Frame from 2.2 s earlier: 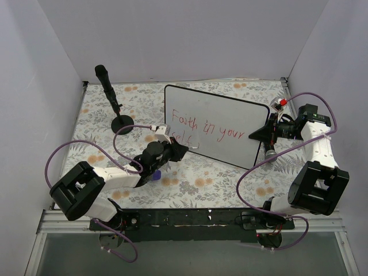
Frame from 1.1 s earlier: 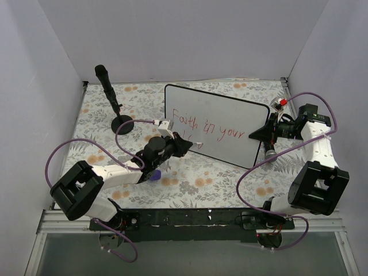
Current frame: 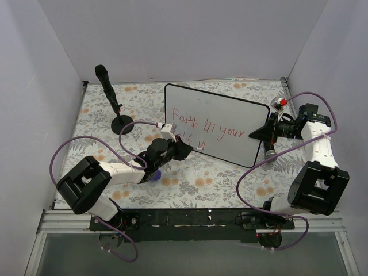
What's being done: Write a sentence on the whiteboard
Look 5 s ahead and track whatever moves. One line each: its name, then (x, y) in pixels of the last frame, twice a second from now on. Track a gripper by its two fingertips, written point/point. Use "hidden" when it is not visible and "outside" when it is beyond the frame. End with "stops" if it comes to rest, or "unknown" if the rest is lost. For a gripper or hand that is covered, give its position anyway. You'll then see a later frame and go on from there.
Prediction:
robot's left gripper: (191, 147)/(192, 147) (191, 147)/(192, 147) (195, 141)/(196, 141) (193, 142)/(194, 143) (188, 148)/(189, 149) (184, 149)/(185, 150) (186, 151)/(187, 151) (198, 143)/(199, 144) (197, 146)/(199, 147) (198, 143)/(199, 144) (196, 145)/(197, 146)

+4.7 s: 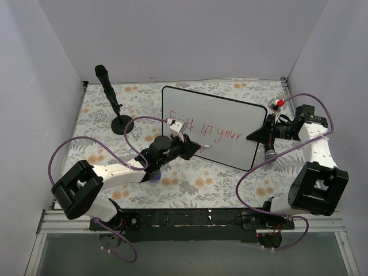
robot's left gripper: (198, 144)/(199, 145) (195, 146)/(196, 146) (196, 148)/(197, 149) (196, 147)/(197, 148) (196, 149)/(198, 149) (197, 151)/(198, 151) (199, 147)/(200, 147) (201, 145)/(202, 146) (201, 147)/(202, 147) (201, 147)/(202, 147) (200, 152)/(201, 153)

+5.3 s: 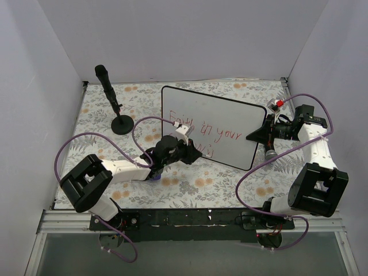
white marker with red tip: (200, 154) (201, 151) (201, 150) (201, 148) (202, 149) (202, 152) (201, 150) (200, 146) (197, 149) (197, 151) (204, 148)

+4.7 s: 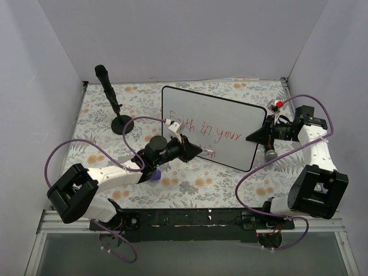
whiteboard with black frame: (210, 126) (210, 126) (210, 126) (210, 126) (210, 126) (210, 126) (210, 126) (210, 126) (210, 126) (210, 126) (214, 116)
white marker with red tip: (201, 150) (205, 149) (206, 149) (207, 150) (206, 150) (205, 150) (205, 151) (206, 154) (205, 154) (183, 135) (167, 135)
robot's left gripper: (201, 149)/(202, 149) (205, 148)/(206, 149) (207, 148)/(208, 149) (207, 147)/(208, 148) (206, 147)/(207, 148) (205, 148)/(206, 149) (206, 151)/(207, 152) (206, 152)/(207, 153) (205, 153)/(206, 153) (185, 134)/(186, 135) (166, 137)/(167, 138)
robot's right gripper: (246, 137)/(246, 137) (246, 137)/(246, 137) (246, 137)/(246, 137) (246, 137)/(246, 137) (246, 137)/(246, 137) (246, 137)/(246, 137) (246, 137)/(246, 137) (246, 137)/(246, 137) (246, 137)/(246, 137) (247, 135)/(247, 134) (252, 120)/(253, 120)

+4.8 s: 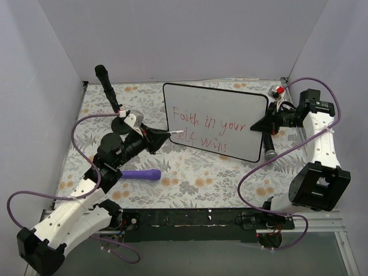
whiteboard with black frame: (214, 121) (214, 108) (203, 96) (192, 95) (189, 99) (191, 97) (193, 87) (192, 85) (192, 90) (193, 82) (193, 82)
white marker with red tip: (168, 133) (165, 140) (164, 143) stops
robot's left gripper: (168, 132)/(170, 133) (163, 142)/(164, 143) stops
robot's right gripper: (251, 126)/(251, 126) (252, 111)/(253, 110) (240, 101)/(240, 101) (224, 96)/(224, 96) (222, 100)/(222, 100) (227, 102)/(227, 101) (226, 89)/(226, 89) (226, 91)/(226, 91) (225, 94)/(225, 94) (226, 87)/(226, 87) (225, 86)/(225, 86)

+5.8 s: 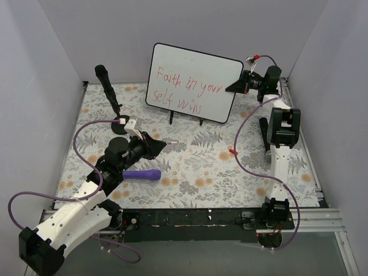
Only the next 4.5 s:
whiteboard with black frame: (193, 82) (193, 85) (194, 91) (194, 93) stops
robot's right gripper: (225, 89)/(225, 89) (226, 91)/(226, 91) (227, 94)/(227, 94) (226, 96)/(226, 96) (226, 97)/(226, 97) (227, 100)/(226, 102) (234, 101)/(232, 106) (242, 96)/(240, 102) (255, 92)/(252, 99) (253, 95)/(250, 97)

